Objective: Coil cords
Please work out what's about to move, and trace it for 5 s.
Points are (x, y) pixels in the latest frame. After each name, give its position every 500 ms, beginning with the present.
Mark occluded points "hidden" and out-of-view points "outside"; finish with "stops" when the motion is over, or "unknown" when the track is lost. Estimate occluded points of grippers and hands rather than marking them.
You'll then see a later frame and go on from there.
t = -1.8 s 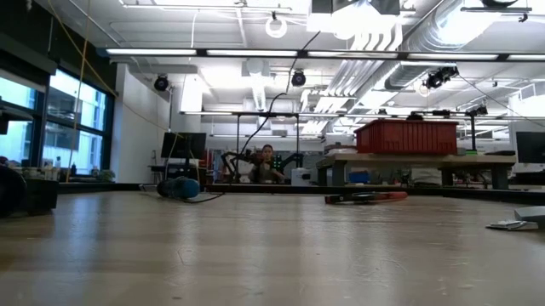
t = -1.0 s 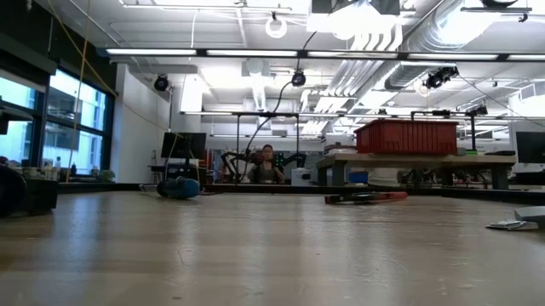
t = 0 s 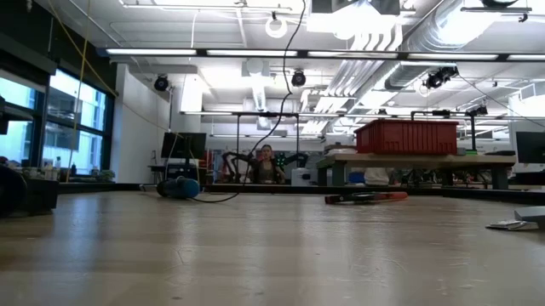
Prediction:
black cord: (279, 116) (271, 109) (267, 108) (248, 108) (250, 111) (243, 113) (250, 114) (254, 111) (263, 105) (286, 108) (287, 110)

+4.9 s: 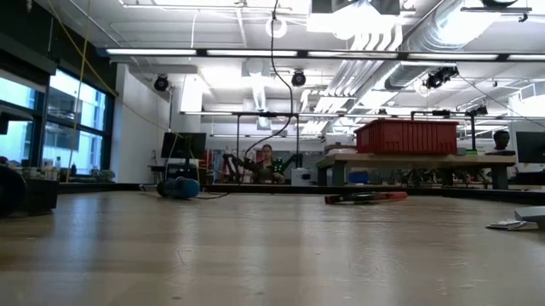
black cord: (290, 110) (276, 107) (263, 104) (250, 100) (252, 101) (254, 101) (258, 101) (255, 98) stops

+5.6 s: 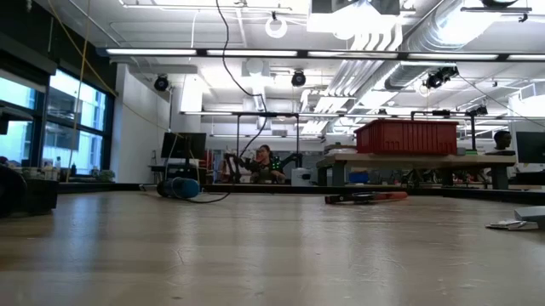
black cord: (255, 96) (255, 96) (254, 92) (266, 99) (262, 102) (262, 101) (260, 101) (257, 101) (250, 101) (232, 102) (272, 110)

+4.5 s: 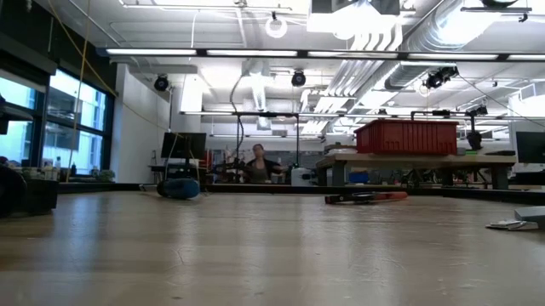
black cord: (232, 102) (272, 110) (244, 98) (218, 99) (234, 101) (233, 102) (227, 101) (218, 100) (213, 100) (223, 102) (223, 102)

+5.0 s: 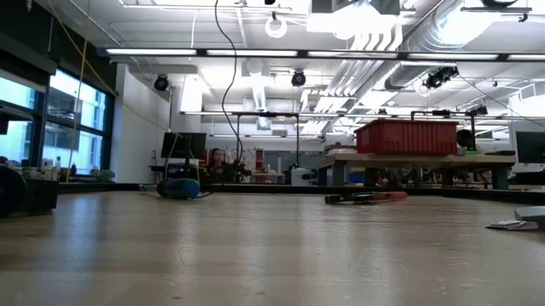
black cord: (223, 102) (211, 99) (232, 98) (232, 99) (233, 99) (233, 99) (242, 101) (256, 103) (245, 104) (241, 104) (233, 104)

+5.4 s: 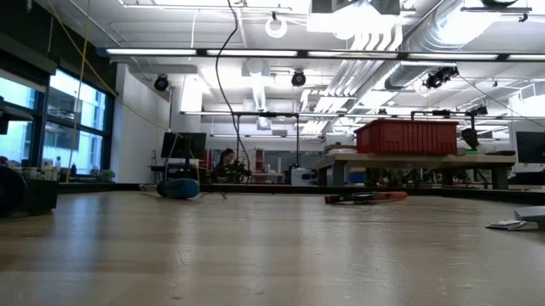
black cord: (228, 104) (233, 102) (233, 103) (232, 103) (231, 104) (231, 104) (231, 104) (238, 104) (248, 104) (266, 101) (288, 98)

